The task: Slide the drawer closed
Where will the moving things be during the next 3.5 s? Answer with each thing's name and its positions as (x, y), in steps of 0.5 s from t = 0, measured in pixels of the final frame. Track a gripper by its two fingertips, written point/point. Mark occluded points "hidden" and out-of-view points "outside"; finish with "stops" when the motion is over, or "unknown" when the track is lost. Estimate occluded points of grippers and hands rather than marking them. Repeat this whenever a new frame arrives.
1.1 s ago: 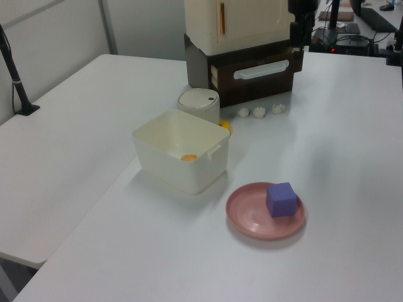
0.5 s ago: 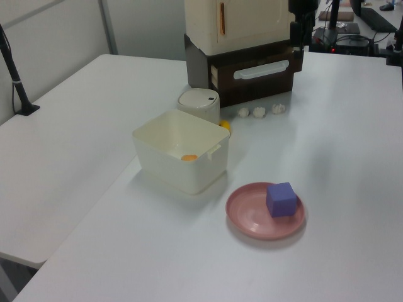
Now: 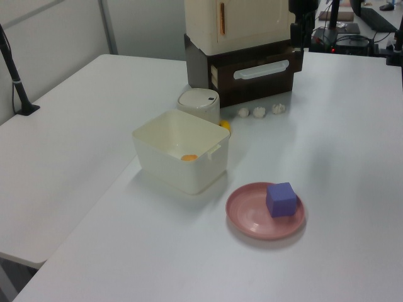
dark brown drawer with white handle: (256, 69) (256, 69) (256, 69) (255, 68) (250, 60) stops
gripper: (307, 48)/(299, 58) (299, 69)/(299, 69) (282, 83)/(281, 83) (266, 81)/(265, 81) (260, 71)/(259, 71) (268, 73)/(263, 75) (290, 70)/(280, 79) unknown

